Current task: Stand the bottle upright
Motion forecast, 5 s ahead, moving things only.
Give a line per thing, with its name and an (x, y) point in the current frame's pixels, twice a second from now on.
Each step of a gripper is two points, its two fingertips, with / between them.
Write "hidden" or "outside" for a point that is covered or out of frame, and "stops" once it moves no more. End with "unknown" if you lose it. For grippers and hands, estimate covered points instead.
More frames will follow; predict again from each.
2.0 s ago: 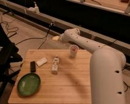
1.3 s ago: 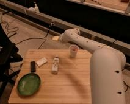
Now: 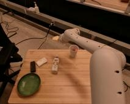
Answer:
clear plastic bottle with white label: (55, 65) (55, 65) (55, 65) (55, 65) (55, 65) (55, 65) (55, 65) (55, 65) (55, 64) (54, 59) (55, 52)
robot's right gripper: (53, 40)/(64, 44) (53, 41)/(64, 44) (51, 46)/(62, 48) (49, 51)/(60, 53) (50, 51)/(61, 54) (52, 53)/(62, 56) (50, 53)/(61, 56) (51, 55)/(59, 57) (54, 56)/(56, 57) (55, 50)/(56, 50) (57, 43)/(57, 43)

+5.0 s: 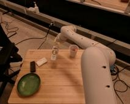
clear plastic bottle with white label: (55, 52) (54, 52) (56, 49) (57, 47) (57, 46) (57, 46) (57, 47) (58, 47) (58, 46) stops
robot's right gripper: (57, 43)/(57, 43) (56, 43)/(57, 43) (57, 42)/(58, 42) (58, 38)/(59, 38) (59, 37)/(60, 37) (59, 37)/(59, 37) (57, 37)/(61, 38) (57, 38)/(61, 39) (59, 35)/(60, 35) (58, 36)/(60, 36) (57, 36)/(64, 38)

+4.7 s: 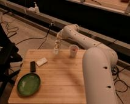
clear plastic bottle with white label: (57, 45) (58, 46) (58, 46) (59, 46) (60, 46) (61, 45) (60, 46) (59, 47) (60, 48) (60, 49) (59, 49)
robot's right gripper: (58, 36)/(61, 37) (57, 36)/(64, 38) (60, 36)/(62, 36) (61, 36)/(61, 36) (62, 36)/(62, 36) (62, 36)/(63, 36) (60, 36)/(61, 36) (58, 39)/(61, 38) (56, 39)/(65, 39) stops

